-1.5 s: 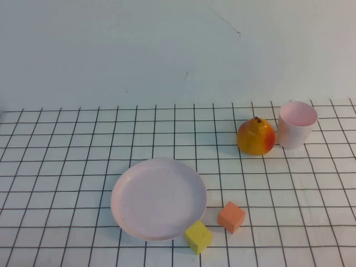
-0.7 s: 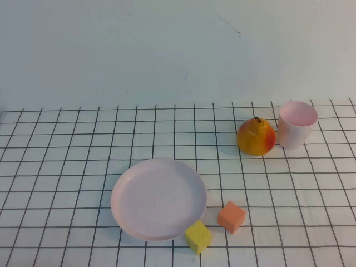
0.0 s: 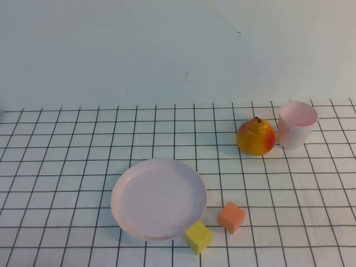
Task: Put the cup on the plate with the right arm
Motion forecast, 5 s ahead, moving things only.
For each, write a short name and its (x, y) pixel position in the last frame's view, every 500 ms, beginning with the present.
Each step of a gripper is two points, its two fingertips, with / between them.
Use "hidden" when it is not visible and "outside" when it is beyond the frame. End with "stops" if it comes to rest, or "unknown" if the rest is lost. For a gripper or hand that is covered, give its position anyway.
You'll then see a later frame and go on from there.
pink cup: (296, 125) (296, 125) (296, 125) (296, 125) (296, 125) (296, 125) (296, 125) (295, 125) (291, 114) (241, 115) (169, 154)
robot's right gripper: outside outside outside outside outside outside outside (313, 101)/(328, 97) (293, 120)/(296, 118) (245, 86)/(246, 85) (169, 145)/(170, 144)

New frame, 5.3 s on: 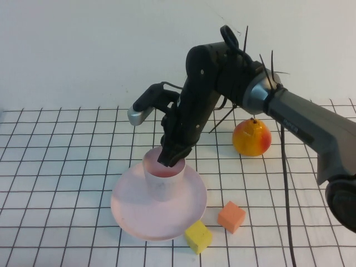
pink cup: (164, 174) (163, 179) (163, 182) stops
robot's right gripper: (169, 161)/(170, 160) (168, 169)/(170, 168) (169, 154)/(176, 145) (194, 50)/(202, 38) outside outside outside outside outside outside outside

